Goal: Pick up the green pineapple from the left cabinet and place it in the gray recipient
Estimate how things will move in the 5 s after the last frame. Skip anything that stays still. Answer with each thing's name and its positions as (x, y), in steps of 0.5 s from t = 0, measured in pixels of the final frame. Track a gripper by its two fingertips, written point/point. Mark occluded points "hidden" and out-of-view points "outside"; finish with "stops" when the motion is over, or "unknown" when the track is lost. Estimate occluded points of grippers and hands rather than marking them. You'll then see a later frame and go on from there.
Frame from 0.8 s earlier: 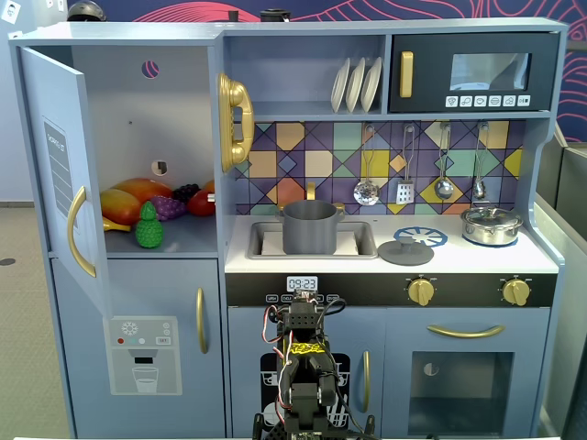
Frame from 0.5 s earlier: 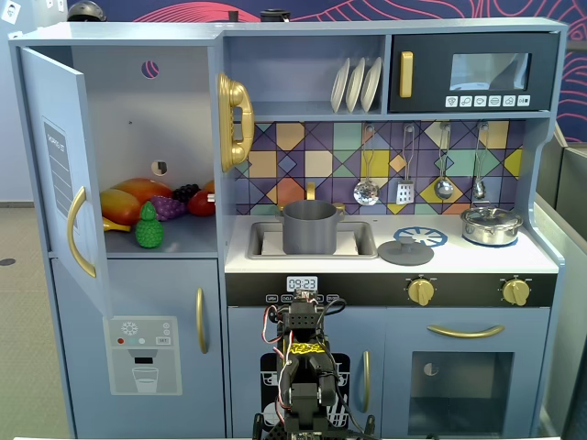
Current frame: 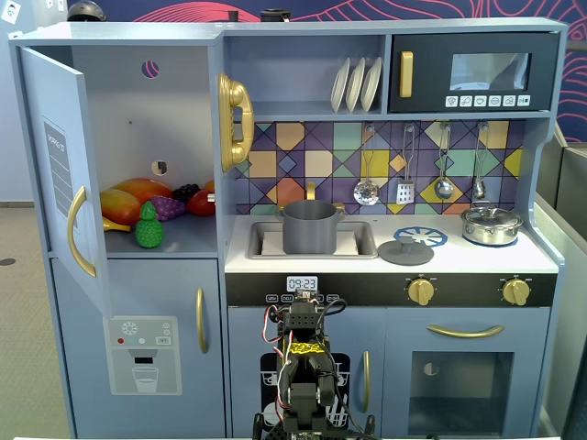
green toy pineapple: (149, 226) (149, 226) (149, 226) (149, 226) (149, 226) (149, 226) (144, 221) (149, 212) (213, 183) (287, 168) (305, 180)
black robot gripper: (299, 312)/(306, 312) (176, 320)/(181, 317) (127, 260)/(132, 258) (126, 254)/(140, 251) (126, 248)/(147, 243) (126, 242)/(155, 235) (124, 237)/(150, 231) (130, 227)/(154, 222) (195, 194)/(219, 190) (272, 174)/(298, 174) (291, 184)/(316, 185)

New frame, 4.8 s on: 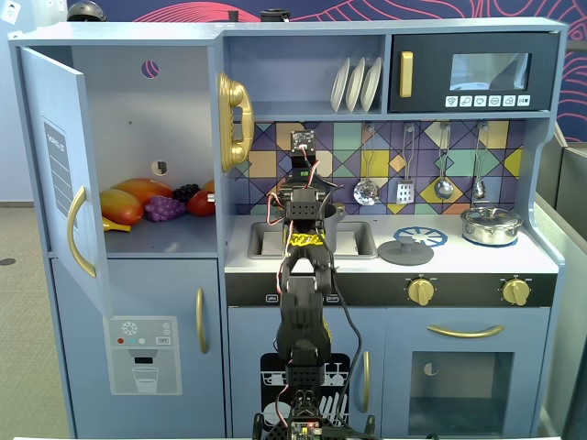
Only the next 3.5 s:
green toy pineapple: (304, 172) (306, 192) (309, 213) (311, 226) hidden hidden hidden hidden
black robot gripper: (292, 176)/(316, 176) (291, 197)/(315, 198) (290, 218)/(314, 220) (292, 255)/(313, 257) (296, 293)/(311, 294) (301, 315)/(308, 315) stops

